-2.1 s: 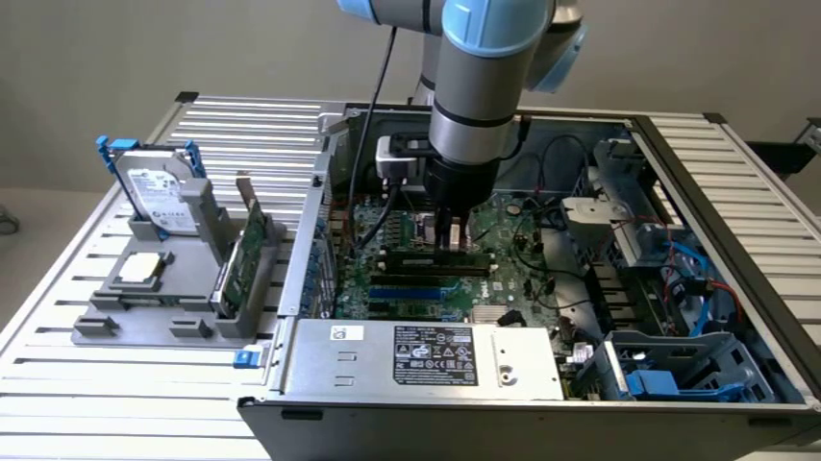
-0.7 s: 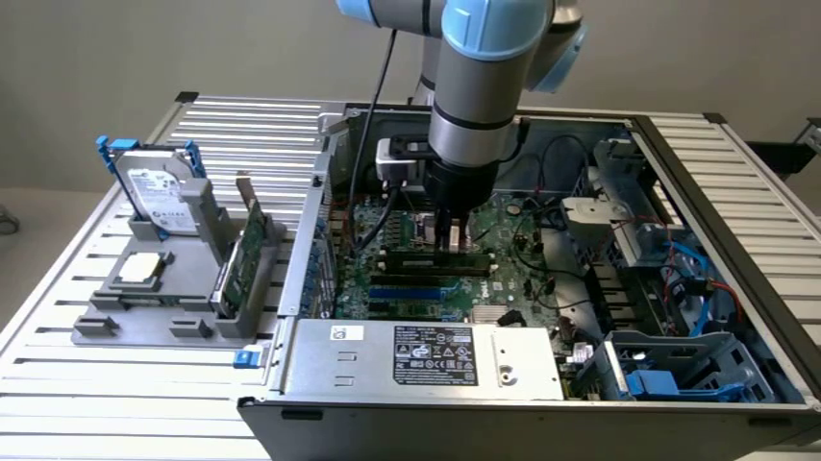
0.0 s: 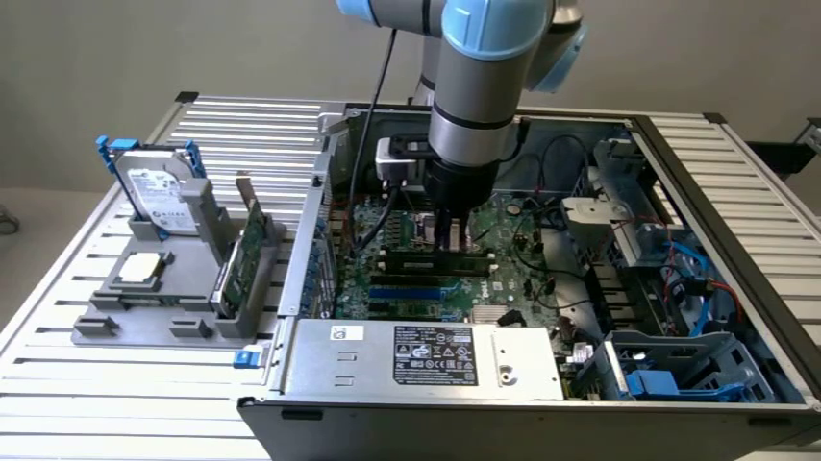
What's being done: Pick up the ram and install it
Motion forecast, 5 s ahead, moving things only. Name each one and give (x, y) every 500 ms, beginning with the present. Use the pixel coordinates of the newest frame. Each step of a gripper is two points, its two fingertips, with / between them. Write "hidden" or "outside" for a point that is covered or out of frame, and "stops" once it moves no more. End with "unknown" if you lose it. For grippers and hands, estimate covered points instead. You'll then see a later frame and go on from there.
gripper: (440, 253)/(441, 265) (440, 240)/(441, 261) (440, 233)/(442, 253) (440, 238)/(441, 249) (440, 243)/(440, 243) (440, 243)/(440, 243) (440, 243)/(440, 243) (440, 243)/(440, 243) (435, 245)/(435, 245) stops

